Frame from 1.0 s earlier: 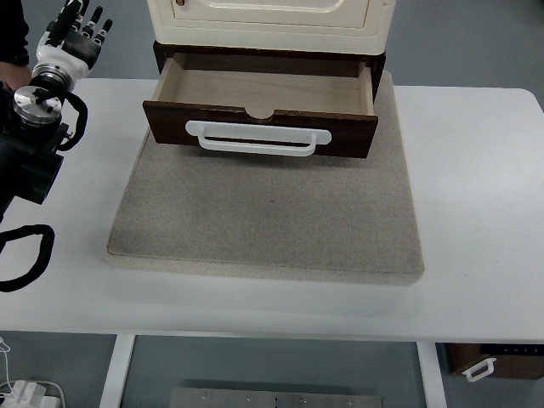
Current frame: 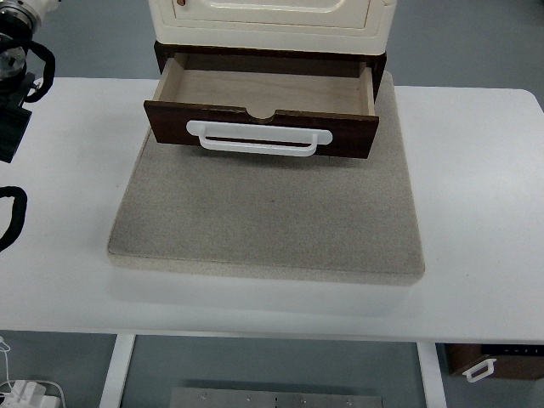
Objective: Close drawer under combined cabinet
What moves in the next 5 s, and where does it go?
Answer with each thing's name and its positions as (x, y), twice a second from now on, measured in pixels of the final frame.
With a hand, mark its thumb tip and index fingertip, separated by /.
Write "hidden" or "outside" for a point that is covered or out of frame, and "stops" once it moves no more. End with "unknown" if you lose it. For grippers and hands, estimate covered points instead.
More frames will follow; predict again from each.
dark wooden drawer with white handle: (263, 109) (263, 109) (263, 109) (263, 109) (263, 109) (263, 109) (263, 109) (263, 109) (264, 104) (266, 95) (267, 85)
black and white five-fingered robot hand: outside outside outside outside (433, 89)/(465, 19) (371, 174)/(412, 111) (310, 259)/(360, 203) (288, 251)/(335, 197) (281, 226)/(323, 172) (273, 201)/(308, 143) (264, 175)/(292, 112)

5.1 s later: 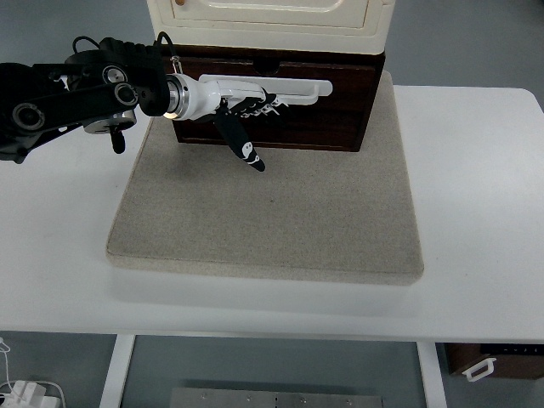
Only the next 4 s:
black and white five-fingered robot hand: (263, 169)/(288, 105) (289, 160)/(333, 92) (316, 150)/(378, 79) outside outside outside outside outside (44, 0)/(63, 0)

